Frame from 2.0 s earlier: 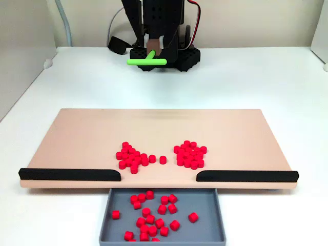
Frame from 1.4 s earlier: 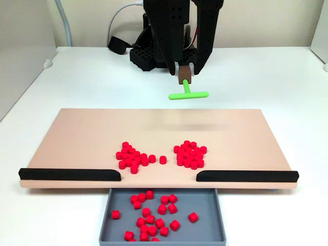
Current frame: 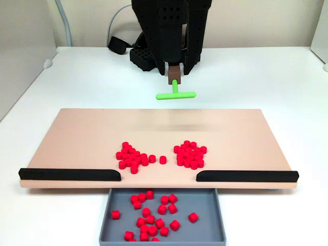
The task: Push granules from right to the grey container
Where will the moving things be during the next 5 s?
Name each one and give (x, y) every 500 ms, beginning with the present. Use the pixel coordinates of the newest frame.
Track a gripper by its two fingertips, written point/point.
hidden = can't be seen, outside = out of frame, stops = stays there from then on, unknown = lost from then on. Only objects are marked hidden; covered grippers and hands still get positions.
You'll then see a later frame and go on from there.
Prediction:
green T-shaped pusher with brown handle: (175, 85) (159, 88) (129, 91) (91, 93) (67, 104) (67, 119) (69, 132) (75, 138) (77, 144) (80, 148) (84, 151)
gripper: (167, 72)/(172, 72) (155, 72)/(161, 72) (115, 78)/(121, 77) (63, 81)/(68, 79) (44, 102)/(48, 99) (36, 115)/(41, 112) (43, 131)/(48, 128) (50, 137)/(55, 133) (51, 143)/(55, 140) (54, 147)/(58, 142) (57, 151)/(61, 147)

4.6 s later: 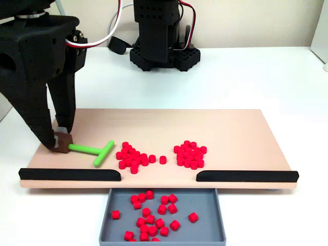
green T-shaped pusher with brown handle: (81, 149) (84, 151) (87, 153) (91, 155) (97, 155) (101, 156) (104, 157) (106, 158) (109, 160) (112, 161) (113, 163)
pile of red granules: (133, 158) (134, 158) (134, 158) (135, 158) (137, 158) (140, 158) (142, 159) (143, 159) (146, 160) (148, 161) (149, 161)
gripper: (55, 147)/(59, 143) (56, 152)/(60, 148) (58, 154)/(62, 150) (63, 155)/(67, 151) (69, 155)/(73, 151) (75, 157)/(78, 152) (79, 157)/(82, 152) (79, 157)/(83, 153) (82, 158)/(87, 153) (85, 158)/(90, 154) (86, 159)/(92, 155)

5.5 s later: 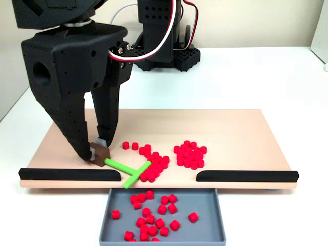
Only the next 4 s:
green T-shaped pusher with brown handle: (118, 166) (121, 167) (125, 169) (128, 173) (136, 132) (155, 82) (163, 70) (164, 73) (164, 73)
pile of red granules: (151, 163) (152, 166) (154, 169) stops
gripper: (92, 159)/(97, 155) (96, 160)/(102, 156) (101, 160)/(107, 157) (105, 161)/(111, 158) (113, 117)/(122, 117) (156, 65)/(163, 66) (159, 57)/(165, 57) (159, 61)/(166, 61) (158, 61)/(164, 61)

